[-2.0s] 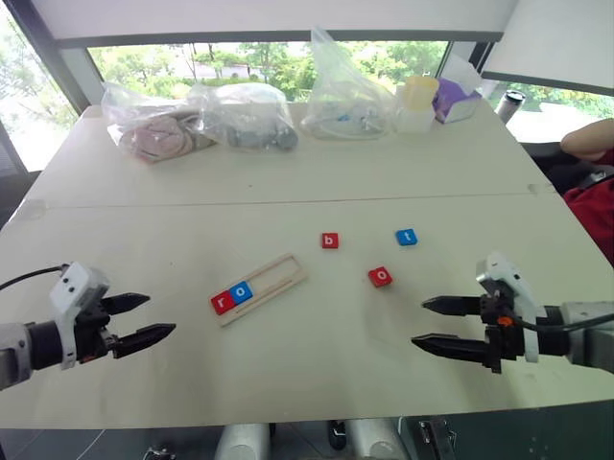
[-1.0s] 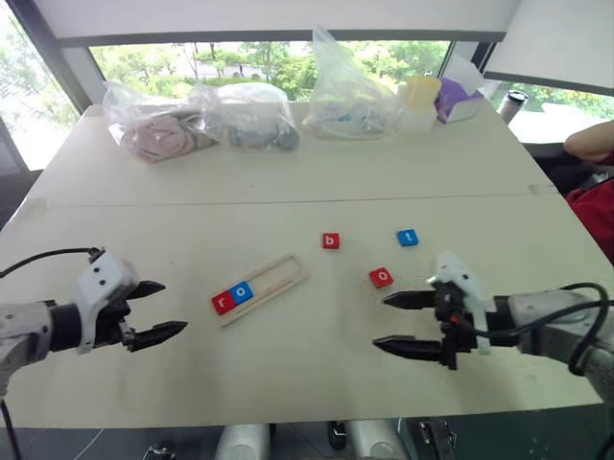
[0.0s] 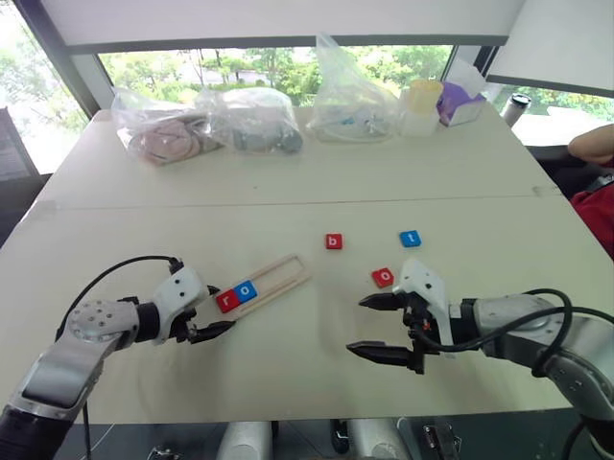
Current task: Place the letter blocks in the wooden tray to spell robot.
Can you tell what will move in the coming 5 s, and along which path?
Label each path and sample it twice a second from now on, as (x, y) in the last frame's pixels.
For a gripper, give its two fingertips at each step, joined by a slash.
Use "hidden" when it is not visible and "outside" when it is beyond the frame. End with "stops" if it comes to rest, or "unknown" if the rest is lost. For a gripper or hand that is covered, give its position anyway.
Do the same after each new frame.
wooden tray: (263, 288) (271, 292) (287, 285) (285, 286) (285, 287) (282, 288) stops
red letter r block: (227, 301) (232, 296) (251, 280) (249, 284) (248, 287) (245, 287) (242, 288) (241, 287) hidden hidden hidden
blue letter o block: (246, 291) (251, 291) (271, 280) (268, 282) (268, 285) (264, 285) stops
red letter b block: (334, 241) (333, 241) (330, 241) (329, 241) (330, 241) (355, 241) (379, 241) (401, 261) (408, 273) (414, 286) (384, 269)
red letter o block: (383, 278) (383, 278) (380, 278) (379, 278) (379, 278) (376, 277) (372, 276) stops
blue letter t block: (411, 239) (410, 239) (406, 238) (405, 237) (407, 237) (402, 236) (397, 234) (395, 234) (396, 234) (397, 234) hidden
left gripper: (221, 290)/(236, 322) (229, 283)/(235, 318) (251, 264)/(247, 304) (225, 253)/(224, 294) (197, 236)/(200, 279) (222, 237)/(228, 281) (247, 239)/(257, 284) (272, 241)/(282, 288) (289, 258)/(293, 308) (305, 275)/(304, 328) (268, 269)/(272, 317)
right gripper: (358, 304)/(345, 347) (363, 301)/(349, 341) (369, 299)/(351, 336) (357, 262)/(331, 284) (343, 233)/(313, 241) (363, 233)/(340, 245) (383, 233)/(368, 249) (406, 253)/(393, 272) (426, 269)/(411, 296) (446, 286)/(429, 320) (401, 262)/(390, 292)

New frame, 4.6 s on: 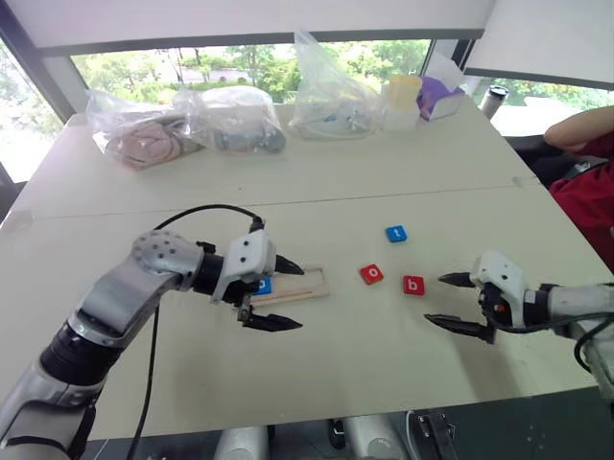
wooden tray: (278, 288) (277, 288) (276, 288) (282, 287) (278, 287) (277, 287) (276, 286) (275, 280) stops
red letter b block: (413, 286) (377, 265) (340, 245) (284, 274) (283, 279) (278, 282) (278, 280) (278, 274) stops
left gripper: (304, 273)/(303, 325) (260, 267)/(264, 315) (215, 262)/(224, 306) (206, 268)/(220, 310) (204, 267)/(220, 310) (208, 264)/(224, 306) (212, 264)/(228, 306) (214, 262)/(230, 303) (215, 261)/(232, 302) (217, 260)/(233, 301) (230, 258)/(245, 300)
right gripper: (438, 279)/(423, 315) (392, 258)/(382, 286) (345, 237)/(341, 257) (289, 261)/(286, 284) (286, 265)/(287, 288) (281, 269)/(282, 291) (279, 267)/(280, 293) (276, 255)/(275, 294) (276, 242)/(273, 281) (279, 241)/(278, 281) (298, 238)/(295, 276)

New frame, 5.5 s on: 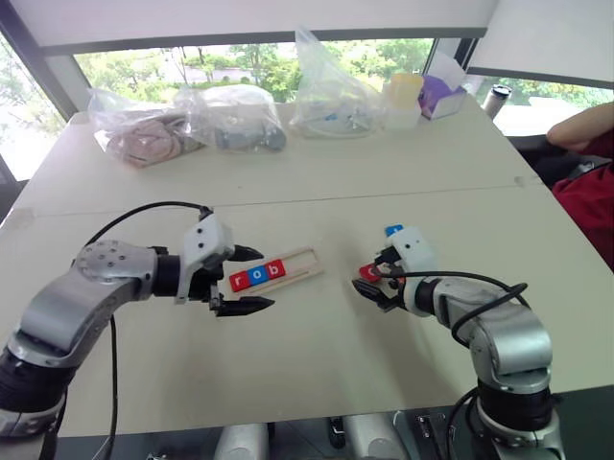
red letter o block: (370, 273) (378, 269) (400, 268) (401, 270) (403, 270) (395, 268) (350, 266) (300, 267) (294, 264) stops
left gripper: (265, 257)/(275, 302) (267, 254)/(277, 299) (295, 252)/(301, 300) (289, 258)/(292, 308) (266, 266)/(270, 316) (249, 268)/(256, 315) (234, 270)/(244, 315) (223, 268)/(238, 310) (224, 268)/(241, 309) (227, 267)/(243, 307) (230, 268)/(246, 309)
right gripper: (375, 259)/(352, 281) (375, 256)/(363, 274) (404, 257)/(386, 267) (407, 259)/(384, 281) (404, 258)/(391, 293) (392, 252)/(388, 282) (349, 256)/(346, 276) (296, 256)/(298, 278) (289, 252)/(293, 274) (289, 247)/(293, 268) (285, 249)/(290, 272)

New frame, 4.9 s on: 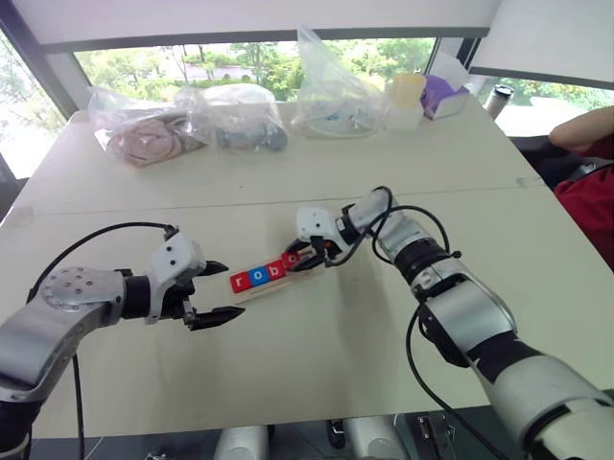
red letter o block: (291, 260) (291, 262) (292, 265) (293, 269) (294, 272) (297, 272) (299, 272) (297, 272) stops
blue letter t block: hidden hidden hidden hidden hidden hidden hidden (391, 233) (390, 238) (387, 249) (384, 261)
left gripper: (229, 268)/(246, 310) (231, 264)/(247, 305) (232, 261)/(249, 302) (234, 261)/(251, 301) (236, 261)/(252, 302) (246, 254)/(261, 296) (264, 242)/(277, 287) (271, 239)/(283, 282) (272, 241)/(284, 283) (270, 244)/(278, 287) (267, 248)/(273, 291)
right gripper: (285, 250)/(289, 270) (285, 242)/(293, 277) (286, 246)/(296, 284) (286, 255)/(297, 293) (287, 261)/(299, 300) (324, 240)/(319, 270) (384, 209)/(357, 228) (389, 218)/(375, 238) (391, 224)/(381, 247) (390, 230)/(379, 259) (390, 235)/(377, 272)

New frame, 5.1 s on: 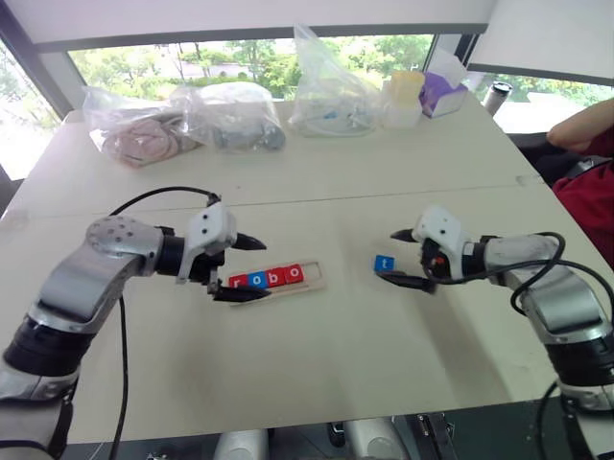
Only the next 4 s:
blue letter t block: (384, 264) (365, 261) (344, 258) (326, 259) (317, 265) (310, 268) (309, 269) (309, 272) (308, 276)
left gripper: (267, 248)/(272, 292) (255, 254)/(260, 300) (246, 248)/(254, 292) (243, 248)/(253, 290) (243, 249)/(255, 291) (243, 249)/(256, 291) (242, 248)/(255, 289) (243, 246)/(255, 287) (246, 242)/(258, 285)
right gripper: (390, 236)/(376, 274) (374, 244)/(368, 277) (345, 246)/(342, 271) (323, 249)/(323, 271) (313, 255)/(315, 276) (304, 258)/(308, 281) (303, 243)/(305, 273) (307, 223)/(304, 258) (310, 227)/(305, 263)

